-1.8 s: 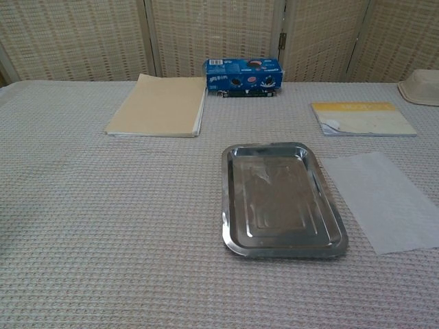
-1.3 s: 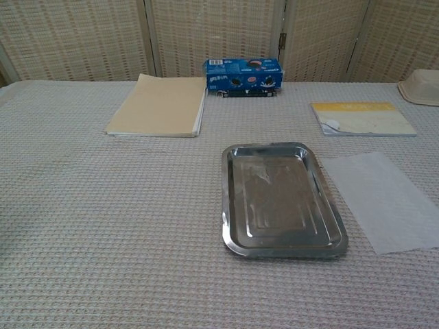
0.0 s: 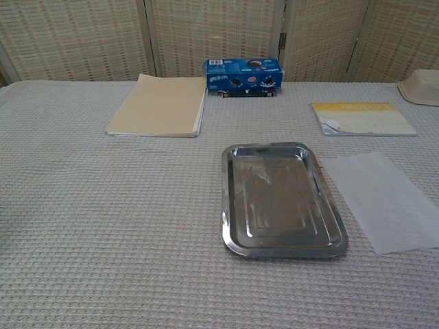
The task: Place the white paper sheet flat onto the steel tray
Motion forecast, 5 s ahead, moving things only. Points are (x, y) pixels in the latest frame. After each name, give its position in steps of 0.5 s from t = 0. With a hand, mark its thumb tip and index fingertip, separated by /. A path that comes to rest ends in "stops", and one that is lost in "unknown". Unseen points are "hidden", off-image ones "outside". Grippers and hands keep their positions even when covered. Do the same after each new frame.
white paper sheet: (387, 200) (387, 200) (387, 200) (394, 197) (388, 199) (385, 184) (386, 144) (355, 108) (309, 111) (284, 148) (272, 182)
right robot hand: outside outside (438, 243)/(429, 221) (438, 238)/(424, 222) (438, 229)/(436, 222) (438, 202)/(438, 197) (431, 121)/(432, 117) (381, 58)/(383, 53) (342, 76)/(344, 72) (331, 147)/(330, 140) (323, 201)/(315, 190)

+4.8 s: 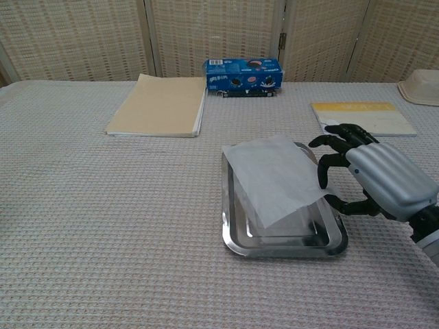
white paper sheet: (276, 178) (267, 188) (269, 195) (267, 202) (265, 204) (265, 204) (265, 204) (265, 204) (265, 204) (276, 199) (276, 199)
right robot hand: (327, 196)/(323, 188) (317, 208)/(303, 194) (314, 223)/(313, 199) (308, 238)/(298, 203) (305, 245)/(278, 192) (299, 230)/(264, 170) (293, 203)/(285, 173) (288, 193)/(300, 197) (277, 192)/(289, 199) (291, 193)/(303, 198) (299, 175)/(310, 181)

